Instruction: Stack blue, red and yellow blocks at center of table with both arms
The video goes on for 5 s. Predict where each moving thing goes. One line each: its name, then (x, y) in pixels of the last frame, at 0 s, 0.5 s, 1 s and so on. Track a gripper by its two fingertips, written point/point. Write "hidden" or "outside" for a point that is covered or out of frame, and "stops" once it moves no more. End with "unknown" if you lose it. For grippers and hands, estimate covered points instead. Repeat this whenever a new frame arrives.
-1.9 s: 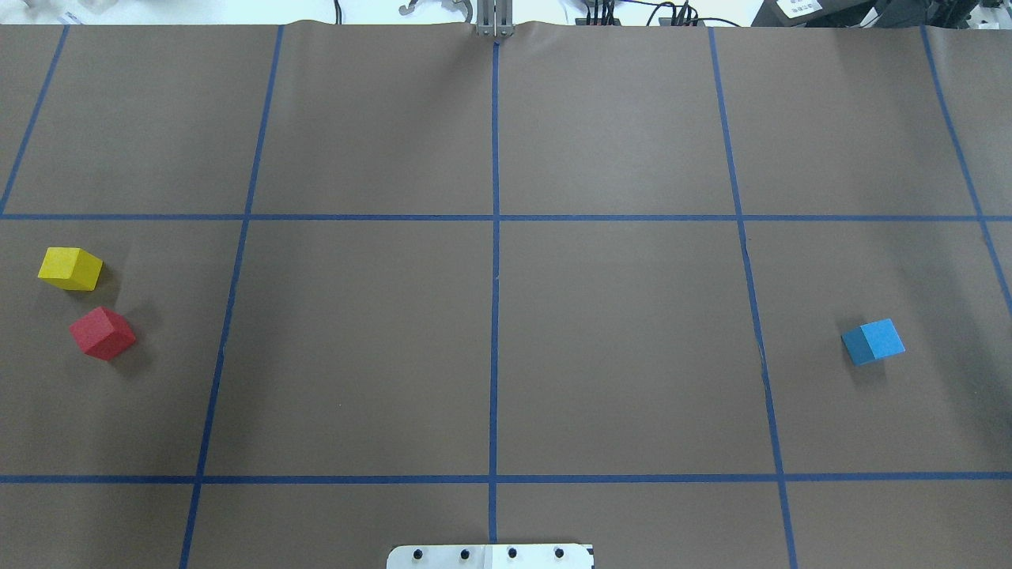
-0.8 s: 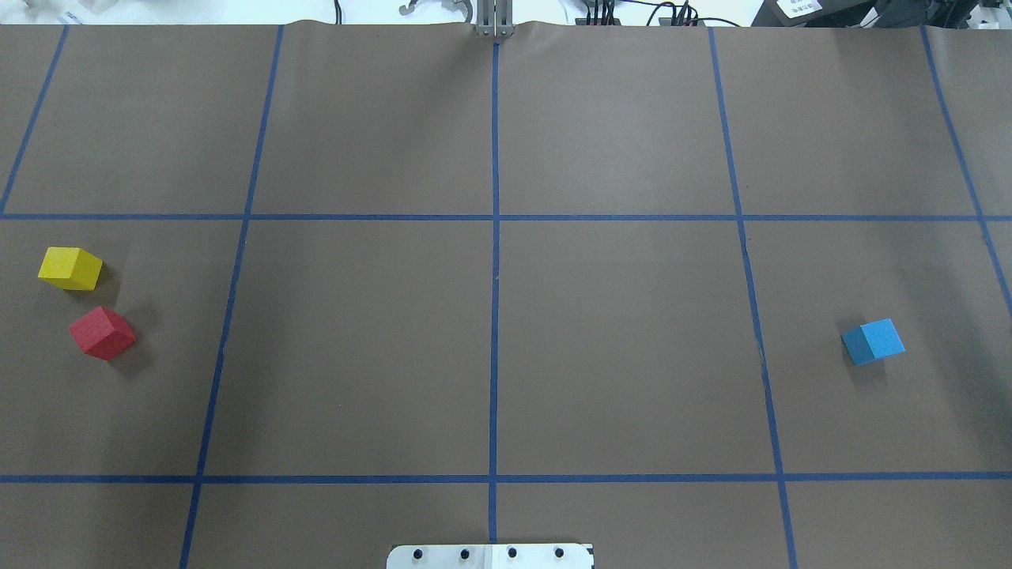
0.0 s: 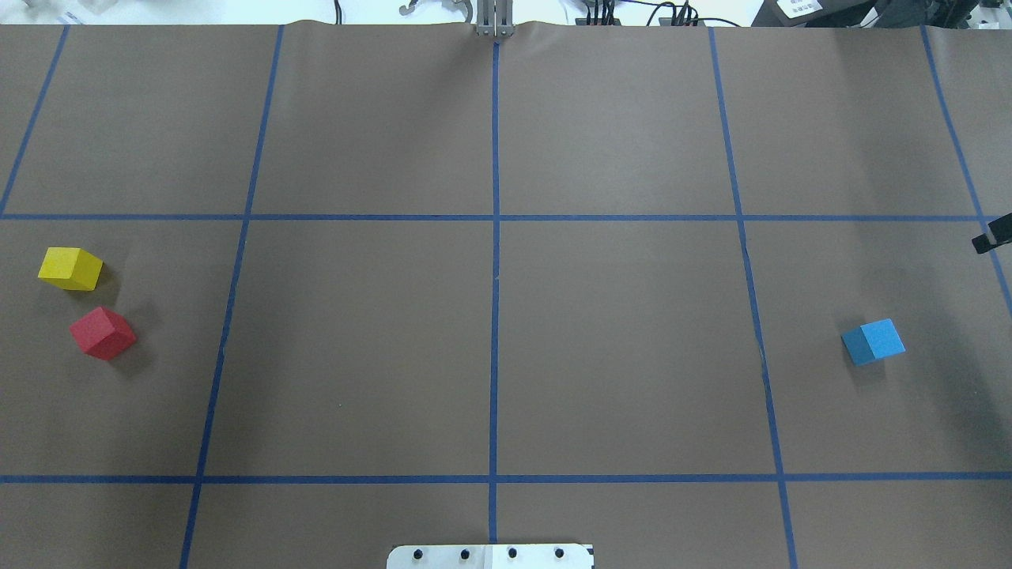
blue block: (873, 341) (873, 341) (873, 341) (873, 341) (873, 341) (857, 334) (730, 290) (589, 271) (504, 267) (494, 278) (490, 279)
robot's right gripper: (977, 248)/outside (879, 305)/(935, 301) (863, 339)/(918, 330) (853, 345)/(908, 334) (854, 344)/(900, 335) (846, 338)/(877, 333) (710, 283)/(742, 286) (549, 254)/(582, 261) (490, 262)/(522, 268) (480, 273)/(512, 279) (475, 274)/(507, 279)

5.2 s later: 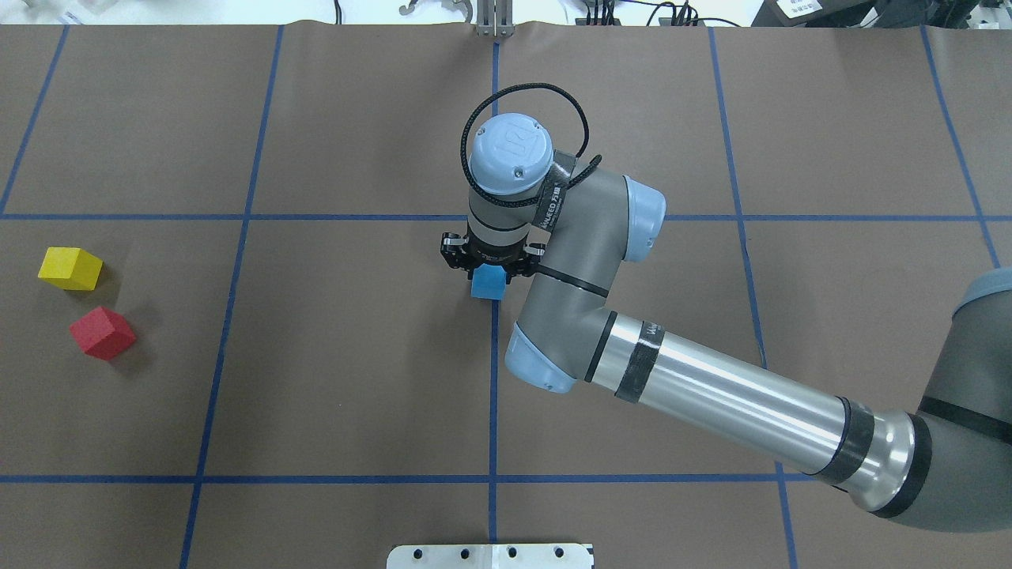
red block: (103, 333) (103, 333) (103, 333) (103, 333) (103, 333) (103, 333) (103, 333) (103, 333) (107, 331) (114, 328) (130, 321)
robot's left gripper: outside outside outside outside outside outside outside (44, 317)/(106, 290) (74, 338)/(133, 308) (85, 338)/(132, 314) (111, 326)/(145, 309)
robot's right gripper: (475, 275)/(506, 278) (475, 276)/(507, 279) (477, 277)/(509, 280) (479, 278)/(511, 281) (468, 274)/(518, 279) (462, 264)/(521, 269) (550, 247)/(612, 256) (646, 248)/(709, 255) (659, 249)/(721, 256) stops

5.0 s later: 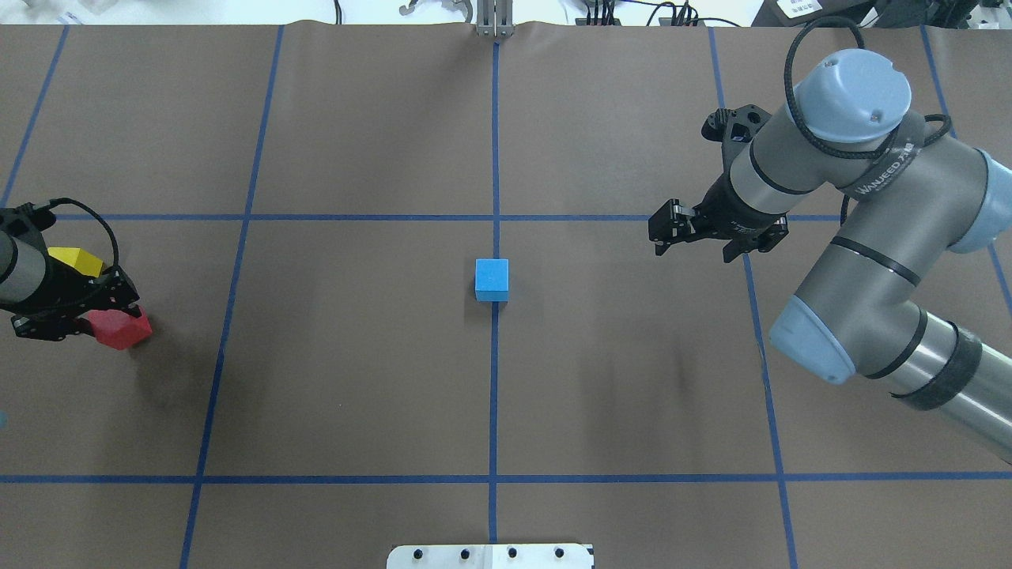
red block: (119, 326) (263, 267) (391, 247) (467, 250) (482, 254) (485, 261) (489, 270) stops
robot's left gripper: (107, 329)/(141, 311) (248, 267)/(283, 252) (379, 246)/(417, 235) (450, 249)/(487, 246) (465, 251)/(501, 251) (469, 258)/(505, 260) (473, 267)/(508, 270) stops
robot's right gripper: (660, 250)/(722, 256) (700, 234)/(763, 239) (818, 221)/(880, 220) (855, 231)/(916, 228) stops

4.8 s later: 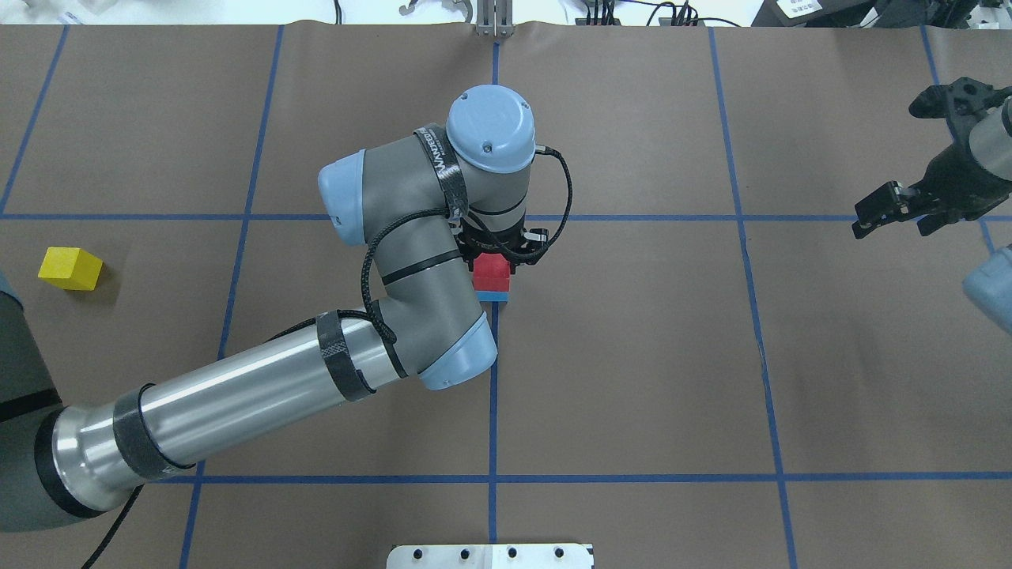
robot's left gripper: (476, 266)/(511, 269) (476, 266)/(511, 269) (475, 266)/(510, 269) (476, 266)/(511, 269) (464, 262)/(524, 266) (455, 241)/(518, 245) (308, 209)/(373, 221) (99, 177)/(157, 203) (12, 190)/(68, 213) (8, 220)/(65, 234) (17, 239)/(76, 241)

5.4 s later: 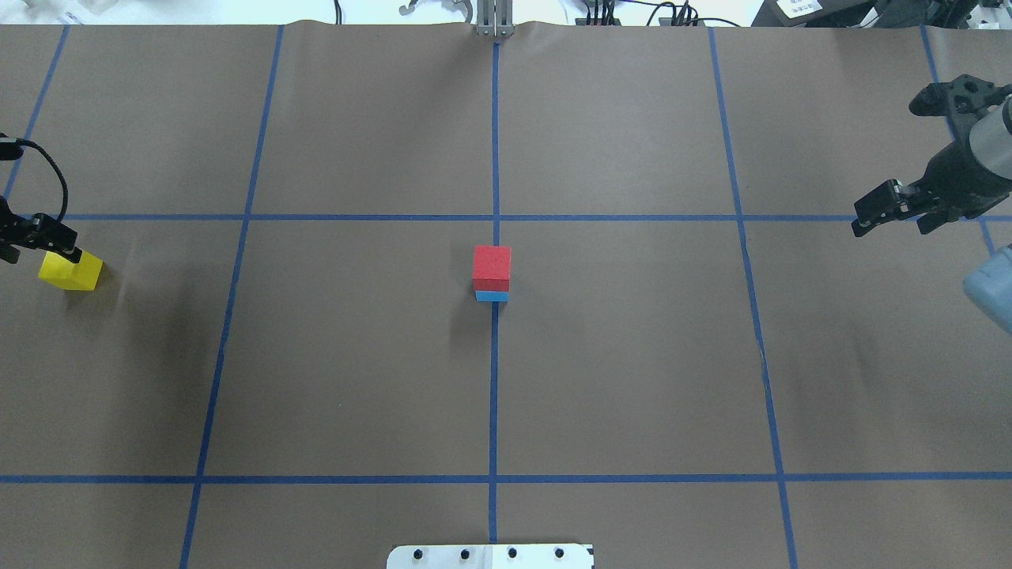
yellow block: (70, 269) (94, 257) (118, 245) (199, 224) (311, 241) (424, 259) (494, 267) (491, 258) (490, 251) stops
robot's left gripper: (21, 258)/(78, 258) (49, 271)/(104, 271) (87, 266)/(118, 266) (211, 215)/(243, 213) (391, 237)/(427, 232) (467, 272)/(505, 270) (478, 270)/(516, 270) (474, 260)/(511, 260) stops

